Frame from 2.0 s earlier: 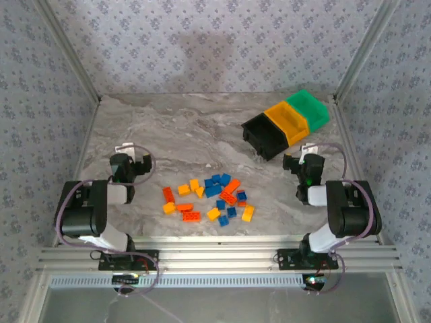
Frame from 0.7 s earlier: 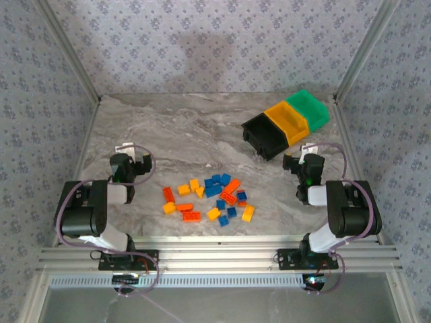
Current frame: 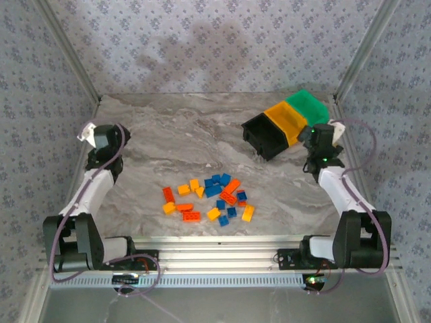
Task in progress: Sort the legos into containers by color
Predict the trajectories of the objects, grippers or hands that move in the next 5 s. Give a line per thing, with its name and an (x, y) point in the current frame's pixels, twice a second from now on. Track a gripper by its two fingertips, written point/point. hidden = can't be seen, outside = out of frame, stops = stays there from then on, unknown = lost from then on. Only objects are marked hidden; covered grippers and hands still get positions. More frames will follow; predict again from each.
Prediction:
black bin: (265, 137) (260, 135) (255, 133) (246, 132) (225, 138) (204, 143) (191, 147) stops
yellow bin: (287, 123) (284, 124) (281, 126) (274, 128) (254, 135) (234, 141) (222, 145) stops
green bin: (308, 110) (307, 114) (307, 118) (302, 123) (283, 131) (264, 140) (253, 145) stops
robot's left gripper: (101, 148)/(117, 129) (132, 151)/(145, 134) (147, 156)/(161, 141) (151, 162)/(166, 148) (148, 166)/(163, 152) (146, 171)/(161, 157) (145, 173)/(161, 159) (156, 174)/(174, 165) (159, 181)/(177, 172) (159, 184)/(178, 175) (159, 185)/(178, 176)
robot's right gripper: (309, 131)/(330, 145) (282, 124)/(302, 132) (270, 127)/(286, 130) (259, 131)/(263, 131) (227, 139)/(231, 139) (207, 148)/(212, 148) (199, 149)/(211, 150) (205, 149)/(224, 149) (234, 190)/(252, 189) (233, 194)/(248, 193) (236, 195)/(245, 194)

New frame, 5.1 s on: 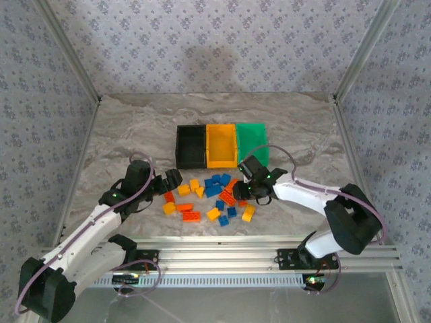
small blue lego brick: hidden (241, 195) hidden hidden hidden hidden hidden (245, 138) stops
long orange lego brick: (241, 199) (241, 199) (241, 199) (241, 199) (241, 199) (241, 199) (241, 199) (241, 199) hidden (251, 195) (253, 194)
robot's right gripper: (237, 193)/(245, 193) (237, 171)/(252, 172) (234, 196)/(249, 194) (235, 196)/(245, 195) (237, 191)/(244, 190) (252, 141)/(258, 143) (246, 135)/(259, 138) (238, 185)/(253, 183) (240, 198)/(253, 196) (248, 195)/(263, 193) (249, 196)/(262, 194)

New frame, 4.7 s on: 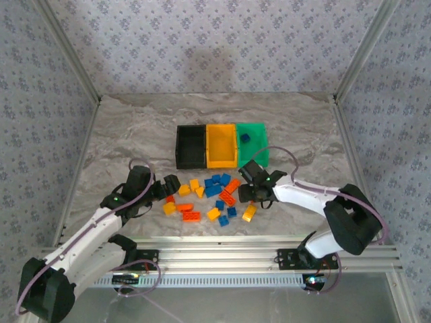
long orange lego brick: (251, 195) (255, 193) hidden hidden hidden hidden (220, 149) stops
small yellow lego brick: (169, 208) (169, 208) (169, 208) (169, 208) (169, 208) (169, 208) (169, 210) (168, 212) hidden (189, 149) (190, 147)
robot's left gripper: (157, 192)/(176, 182) (157, 192)/(176, 182) (157, 192)/(176, 182) (155, 193)/(174, 183) (154, 193)/(173, 185) (160, 206)/(179, 201) (163, 208)/(175, 205) (163, 210)/(171, 207) (174, 170)/(182, 167) (183, 139)/(193, 138) (185, 133)/(209, 129)
robot's right gripper: (245, 195)/(260, 193) (252, 195)/(260, 194) (240, 177)/(246, 176) (219, 141)/(225, 141) (213, 138)/(228, 138) (219, 151)/(235, 151) (224, 156)/(240, 156) (226, 156)/(242, 157) (234, 160)/(250, 161) (240, 162)/(256, 164) (240, 174)/(257, 176)

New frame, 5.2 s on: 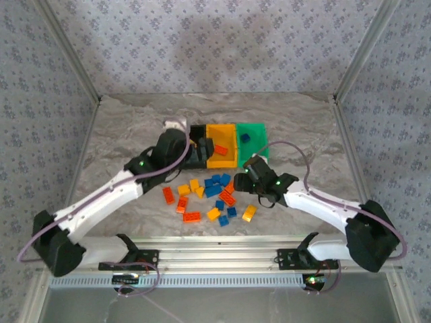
long orange lego brick: (228, 198) (227, 199) hidden hidden hidden hidden hidden hidden hidden (225, 145) (225, 145)
long orange lego brick: (232, 186) hidden hidden hidden hidden hidden (241, 177) stops
robot's left gripper: (184, 144)/(208, 142) (164, 184)/(186, 181) (161, 188)/(183, 184) (160, 190)/(183, 185) (160, 190)/(183, 186) (156, 190)/(179, 185) (152, 194)/(175, 188) (156, 196)/(174, 190) (160, 198)/(172, 194) (162, 195)/(169, 194) (200, 147)/(207, 146)
robot's right gripper: (238, 181)/(255, 183) (221, 194)/(238, 193) (231, 197)/(247, 196) (237, 196)/(254, 195) (239, 196)/(246, 195) (220, 163)/(226, 162) (216, 140)/(225, 140) (209, 139)/(224, 139) (216, 146)/(233, 146) (227, 155)/(244, 155) (245, 174)/(261, 176)

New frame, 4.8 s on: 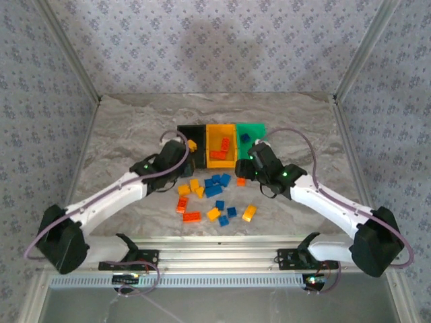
long yellow lego brick: (249, 213) (249, 213) (249, 213) (249, 213) (250, 214) (241, 201) (225, 183) (200, 166) (189, 155) (193, 155) (193, 155)
robot's left gripper: (182, 166)/(189, 164) (215, 140)/(222, 140) (218, 141)/(236, 142) (196, 161)/(219, 162) (159, 185)/(183, 182) (155, 187)/(179, 183) (151, 193)/(175, 189) (151, 198)/(175, 194) (159, 203)/(181, 201) (171, 206)/(188, 206) (175, 205)/(182, 206)
robot's right gripper: (240, 166)/(256, 168) (251, 179)/(267, 182) (255, 189)/(271, 193) (247, 206)/(264, 209) (245, 206)/(259, 209) (249, 210)/(256, 211) (208, 162)/(215, 162) (185, 141)/(192, 141) (180, 139)/(195, 138) (201, 144)/(217, 144) (218, 160)/(234, 159)

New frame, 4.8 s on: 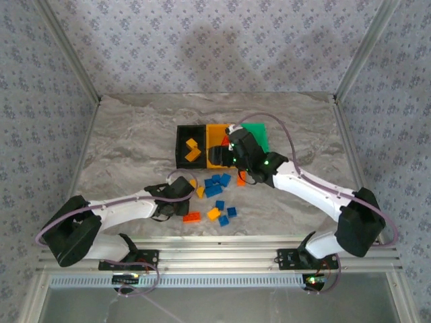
long orange lego brick: (241, 177) (241, 177) (241, 177) (241, 177) (241, 177) hidden hidden hidden (215, 141) hidden hidden
robot's left gripper: (172, 206)/(184, 207) (180, 199)/(187, 199) (219, 148)/(226, 149) (220, 142)/(234, 145) (206, 152)/(230, 155) (170, 190)/(194, 190) (164, 190)/(188, 189) (161, 192)/(186, 190) (159, 194)/(183, 192) (159, 196)/(183, 195) (168, 192)/(189, 192)
robot's right gripper: (212, 152)/(227, 151) (234, 174)/(249, 175) (247, 184)/(262, 187) (251, 185)/(266, 189) (248, 187)/(265, 190) (236, 180)/(252, 181) (239, 179)/(248, 179) (231, 176)/(237, 175) (214, 145)/(221, 145) (208, 140)/(224, 140) (212, 145)/(228, 144)

